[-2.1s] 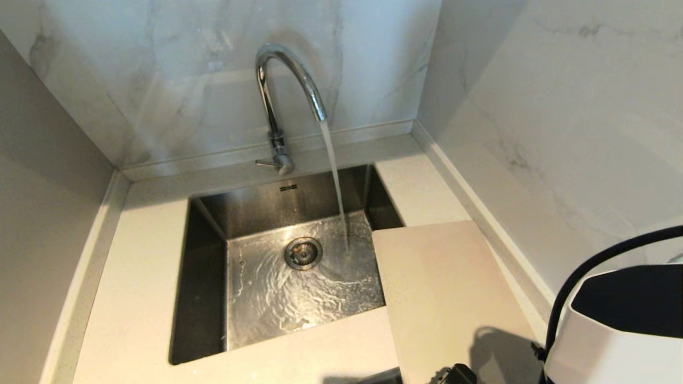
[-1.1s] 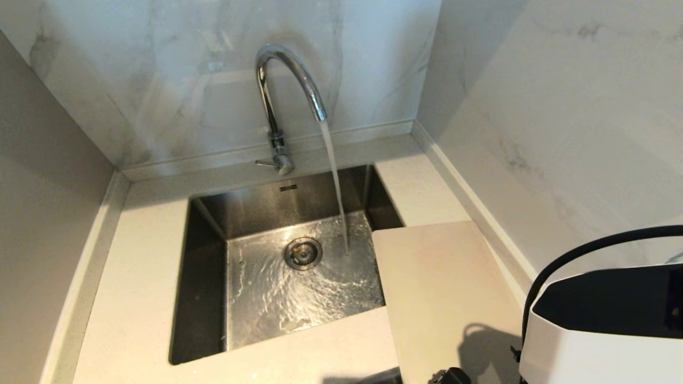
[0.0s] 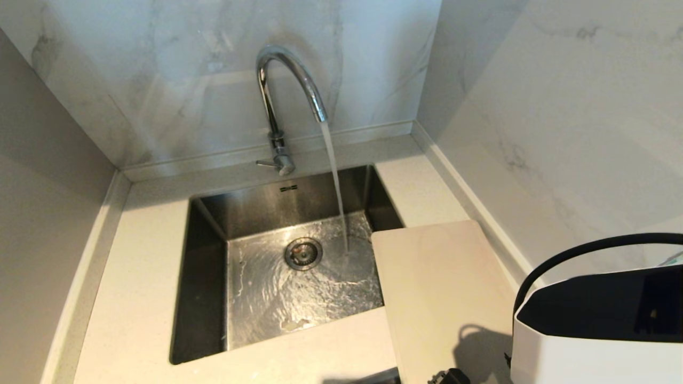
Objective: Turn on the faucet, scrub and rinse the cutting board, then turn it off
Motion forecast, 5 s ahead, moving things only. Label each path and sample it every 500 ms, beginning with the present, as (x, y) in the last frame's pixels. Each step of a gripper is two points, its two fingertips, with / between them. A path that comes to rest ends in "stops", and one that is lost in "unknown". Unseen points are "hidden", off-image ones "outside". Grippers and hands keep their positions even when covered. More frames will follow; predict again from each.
beige cutting board: (452, 314) (452, 320) (452, 320) (444, 324) (449, 324) (454, 323) (455, 319) (458, 316) (470, 312) (488, 308) (489, 281)
robot's right gripper: outside outside outside outside outside outside outside outside (511, 380)/(506, 368) (526, 350)/(523, 340) (534, 316)/(531, 308)

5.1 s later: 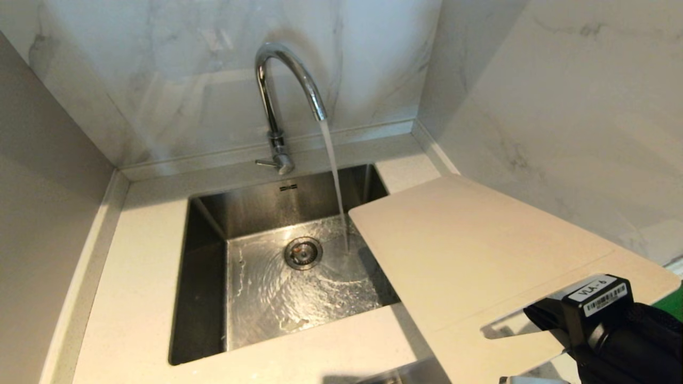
beige cutting board: (489, 277) (476, 264) (449, 277) (416, 290) (406, 298) (398, 306) (397, 290) (388, 274) (371, 270) (352, 275) (330, 283)
robot's right gripper: (534, 310)/(532, 302) (524, 291)/(522, 283) (510, 301)/(507, 292) (488, 308)/(484, 300) (484, 308)/(480, 301) (465, 313)/(460, 307) (465, 302)/(458, 298) (451, 269)/(445, 267) (424, 255)/(418, 253) (406, 257)/(401, 256) (385, 263)/(380, 261)

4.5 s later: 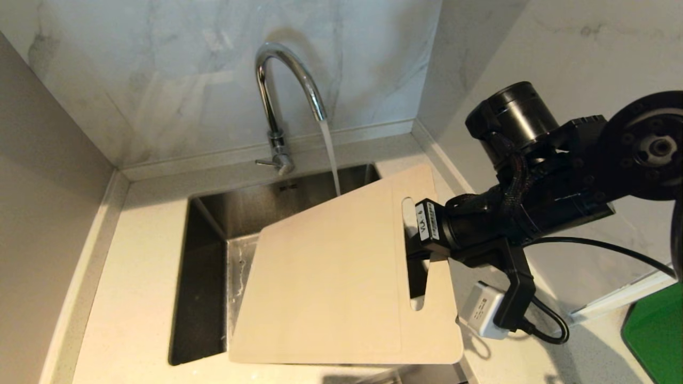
beige cutting board: (351, 275) (329, 283) (319, 279) (318, 276) (319, 278) (322, 281) (328, 265) (327, 246) (325, 242) (329, 234) (332, 228)
robot's right gripper: (405, 258)/(400, 256) (384, 262)/(380, 261) (384, 252)/(379, 249) (379, 251)/(375, 249) (378, 247)/(373, 246) (378, 256)/(374, 254) (376, 243)/(372, 241) (378, 225)/(374, 223) (374, 224)/(370, 222) (375, 223)/(372, 221) (377, 218)/(373, 216)

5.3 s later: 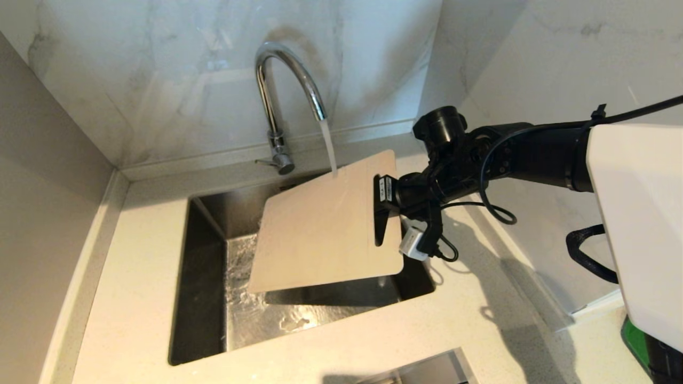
beige cutting board: (331, 227) (323, 222) (320, 224) (314, 222) (306, 222) (305, 229) (309, 238) (313, 248) (321, 263) (323, 268) (322, 269)
robot's right gripper: (374, 214)/(371, 212) (369, 209)/(365, 208) (368, 210)/(364, 209) (362, 213)/(359, 212) (352, 212)/(348, 210) (352, 215)/(348, 213) (353, 228)/(349, 226) (363, 227)/(359, 226) (373, 241)/(369, 239) (378, 247)/(374, 245) (377, 249)/(373, 247)

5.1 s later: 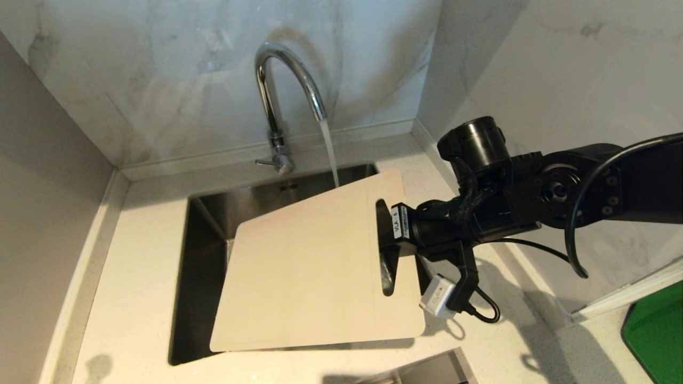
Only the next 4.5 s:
beige cutting board: (322, 269) (320, 268) (318, 267) (316, 268) (311, 268) (304, 270) (290, 283) (281, 295) stops
yellow and green sponge: hidden hidden hidden hidden hidden (100, 253) (158, 243) (219, 233) (260, 232) (269, 240)
robot's left gripper: outside outside outside outside (15, 236)/(18, 236) (100, 247)/(102, 246) (161, 237)/(163, 237) (225, 223)/(227, 222) (264, 220)/(266, 219) (268, 236)/(270, 236)
robot's right gripper: (377, 249)/(373, 247) (376, 250)/(372, 248) (374, 248)/(370, 246) (372, 248)/(368, 246) (367, 248)/(363, 246) (363, 248)/(359, 246) (346, 259)/(341, 257) (337, 266)/(332, 265) stops

